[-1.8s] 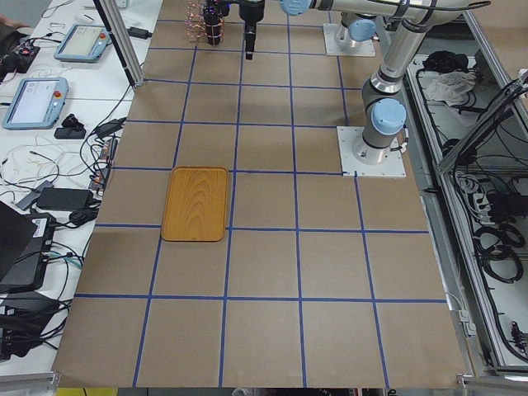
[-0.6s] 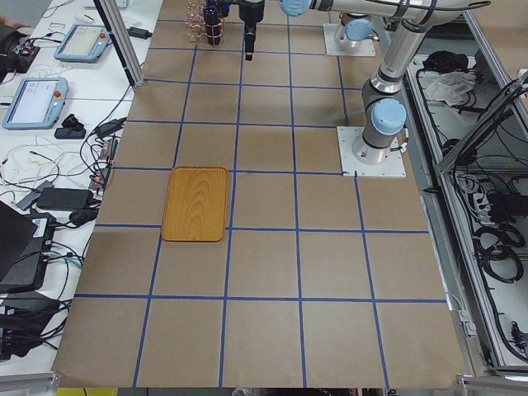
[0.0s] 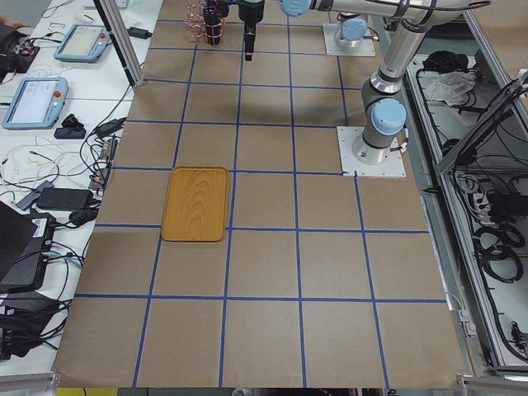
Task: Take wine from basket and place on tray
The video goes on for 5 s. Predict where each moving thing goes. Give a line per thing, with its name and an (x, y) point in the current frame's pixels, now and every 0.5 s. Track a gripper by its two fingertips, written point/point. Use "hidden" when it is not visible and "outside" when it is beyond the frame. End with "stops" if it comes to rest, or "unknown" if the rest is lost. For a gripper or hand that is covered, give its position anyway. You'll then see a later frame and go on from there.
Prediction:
dark wine bottle: (211, 15) (211, 15) (211, 15) (211, 15) (211, 15) (211, 14) (211, 11) (211, 7) (211, 2) hidden hidden
robot's left gripper: (248, 61)/(249, 45) (248, 61)/(249, 45) (248, 61)/(249, 45) (248, 61)/(249, 45) (248, 61)/(249, 45) (248, 61)/(249, 45) (248, 62)/(249, 46) (248, 62)/(249, 46) (246, 62)/(247, 46) (245, 65)/(245, 49) (241, 70)/(241, 54)

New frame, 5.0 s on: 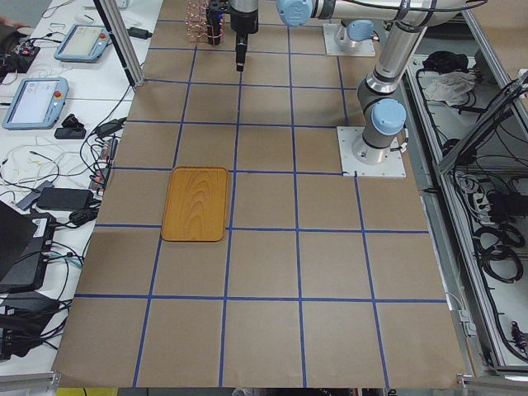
dark wine bottle: hidden hidden (258, 62) (259, 76) (259, 91) (259, 98) stops
robot's left gripper: (241, 71)/(241, 54) (237, 76)/(240, 59) (235, 85)/(238, 68) (236, 89)/(238, 72) (237, 89)/(239, 72) (237, 90)/(239, 72) (237, 90)/(239, 72) (236, 90)/(239, 72) (236, 90)/(239, 72) (237, 90)/(239, 72) (241, 90)/(243, 72)
robot's right gripper: outside (255, 19)/(257, 14) (260, 52)/(263, 47) (264, 72)/(267, 67) (264, 78)/(267, 73) (262, 81)/(265, 76) (261, 83)/(264, 78) (260, 84)/(263, 79) (260, 84)/(264, 79) (260, 84)/(267, 73) (255, 57)/(264, 45)

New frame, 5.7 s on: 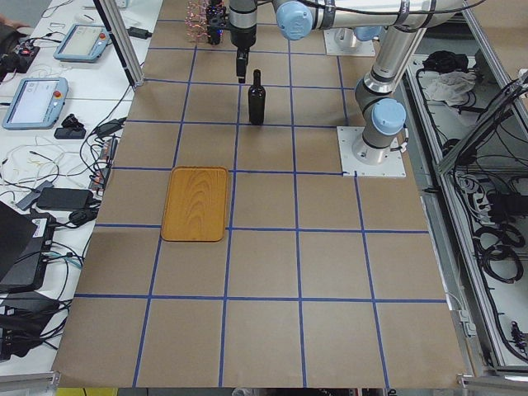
dark wine bottle: (257, 101) (257, 101) (257, 101) (257, 101) (257, 101) (257, 100) (257, 100) (256, 100) (237, 110) (218, 120) (204, 142)
robot's left gripper: (243, 82)/(246, 65) (254, 75)/(256, 59) (257, 79)/(259, 62) (258, 85)/(259, 70) (259, 86)/(260, 74) (259, 85)/(259, 77) (257, 85)/(258, 77) (257, 84)/(258, 78) (249, 81)/(249, 75) (222, 92)/(223, 85) (199, 128)/(201, 121)

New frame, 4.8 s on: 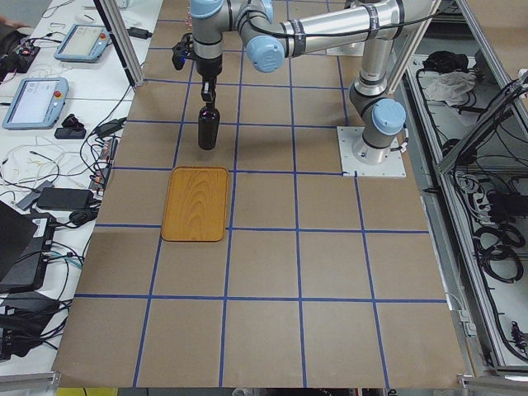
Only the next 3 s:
dark wine bottle: (208, 125) (200, 160) (193, 185) (190, 188) stops
robot's left gripper: (209, 108)/(210, 102) (194, 147)/(196, 140) (193, 170)/(194, 162) (191, 175)/(193, 165) (191, 165)/(194, 143) (210, 99)/(210, 79) (232, 66)/(235, 48)

